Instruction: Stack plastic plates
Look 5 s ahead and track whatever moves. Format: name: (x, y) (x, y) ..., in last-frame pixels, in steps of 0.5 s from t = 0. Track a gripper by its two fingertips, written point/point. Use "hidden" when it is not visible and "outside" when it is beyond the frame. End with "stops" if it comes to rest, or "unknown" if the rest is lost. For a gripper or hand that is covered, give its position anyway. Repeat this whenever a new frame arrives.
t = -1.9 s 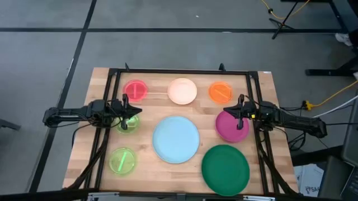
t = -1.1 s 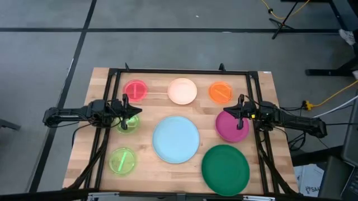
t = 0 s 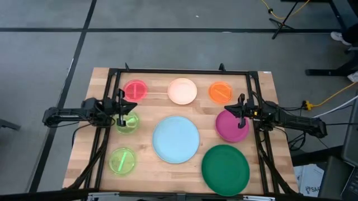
dark green plate: (225, 170) (225, 170) (225, 170) (225, 170) (225, 170) (225, 170) (225, 170) (225, 170) (216, 165) (205, 158) (194, 152)
robot's left gripper: (137, 104)/(137, 104) (142, 105)/(142, 106) (146, 107)/(146, 108) (146, 112)/(146, 112) (146, 107)/(146, 108) stops
robot's right gripper: (224, 108)/(224, 107) (221, 107)/(221, 107) (214, 111)/(214, 111) (209, 123)/(209, 123) (209, 140)/(209, 140) (212, 147)/(212, 146) (218, 148)/(218, 141) (217, 150)/(217, 143) (217, 150)/(217, 148) (212, 149)/(212, 148) (199, 131)/(199, 131)

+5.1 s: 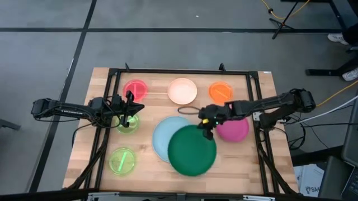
dark green plate: (192, 150) (179, 139) (177, 140) stops
robot's left gripper: (144, 106)/(144, 106) (144, 106)/(144, 106) (144, 106)/(144, 106) (144, 105)/(144, 106) (144, 106)/(144, 106) (144, 105)/(144, 105) (144, 103)/(144, 104) (146, 105)/(146, 105) (149, 106)/(149, 106) (154, 107)/(154, 107) (154, 107)/(154, 108)
robot's right gripper: (197, 127)/(197, 127) (186, 117)/(186, 117) (184, 119)/(184, 119) (183, 119)/(183, 119) (183, 120)/(184, 118) (193, 117)/(195, 113) (209, 115)/(210, 111) (216, 118)/(217, 115) (217, 117)/(218, 113) (218, 117)/(219, 113) (224, 119)/(226, 112)

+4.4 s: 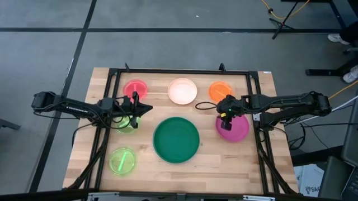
magenta plate: (232, 126) (232, 126) (232, 126) (232, 125) (233, 124) (229, 124) (226, 124) (224, 126) (224, 128) (224, 130) (220, 129)
robot's right gripper: (218, 117)/(219, 113) (223, 119)/(225, 114) (226, 114)/(228, 107) (228, 112)/(229, 106) (227, 114)/(228, 108) (227, 112)/(228, 110) (228, 111)/(228, 111) (226, 113)/(226, 113) stops

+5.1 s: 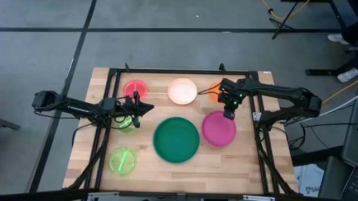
magenta plate: (219, 128) (201, 121) (189, 129) (182, 134) (178, 139) (175, 140) stops
robot's right gripper: (224, 114)/(224, 114) (209, 108)/(209, 108) (195, 114)/(195, 114) (187, 119)/(187, 119) (185, 123)/(185, 123) (185, 125)/(185, 121) (189, 113)/(189, 109) (186, 106)/(186, 103) (182, 106)/(182, 103) (184, 105)/(184, 103) (184, 103)/(184, 103)

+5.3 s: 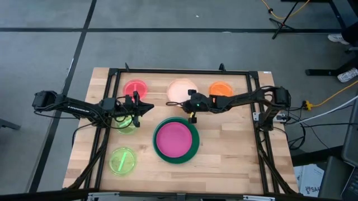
pale pink plate: (182, 92) (179, 107) (176, 121) (173, 136) stops
robot's right gripper: (181, 107)/(181, 107) (179, 128)/(179, 127) (180, 144)/(180, 144) (180, 150)/(180, 150) (180, 151)/(180, 150) (181, 152)/(180, 148) (184, 144)/(183, 140) (190, 134)/(190, 130) (198, 122)/(198, 118) (204, 111)/(205, 108) (208, 104)/(210, 100)

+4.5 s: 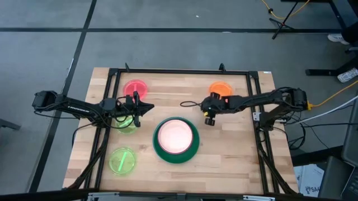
translucent orange plate: (220, 92) (220, 92) (220, 92) (221, 92) (211, 95) (202, 99) (192, 103) (179, 124) (175, 135) stops
robot's right gripper: (204, 111)/(205, 108) (208, 104)/(210, 100) (210, 101)/(214, 96) (212, 99)/(215, 95) (213, 97)/(213, 97) (206, 102)/(206, 102) (194, 115)/(194, 115) (185, 135)/(185, 135) (184, 146)/(184, 146) (180, 144)/(180, 144) (180, 147)/(179, 142)

